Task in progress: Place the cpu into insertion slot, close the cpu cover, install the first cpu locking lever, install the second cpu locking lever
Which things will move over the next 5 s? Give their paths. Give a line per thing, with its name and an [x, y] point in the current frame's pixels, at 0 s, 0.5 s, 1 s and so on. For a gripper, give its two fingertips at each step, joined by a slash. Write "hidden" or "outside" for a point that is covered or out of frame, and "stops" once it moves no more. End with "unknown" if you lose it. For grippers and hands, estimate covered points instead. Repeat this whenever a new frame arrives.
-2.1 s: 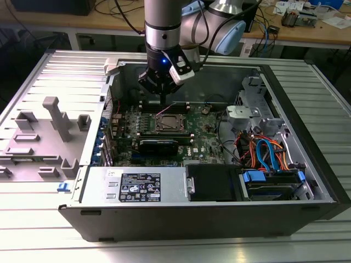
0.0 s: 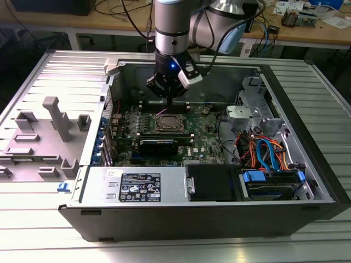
gripper: [169, 106]/[169, 106] [170, 107]/[170, 107] [171, 109]/[171, 109] [172, 110]/[172, 110] [173, 111]/[173, 111] stops

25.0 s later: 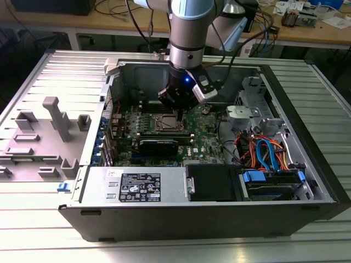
gripper: [179, 118]/[179, 118] [179, 119]/[179, 119] [180, 121]/[179, 121] [180, 120]/[179, 120] [180, 122]/[180, 122] [179, 124]/[178, 124] [175, 126]/[175, 126] [175, 127]/[174, 127] [175, 127]/[174, 127] [173, 126]/[172, 126] [168, 126]/[167, 126]

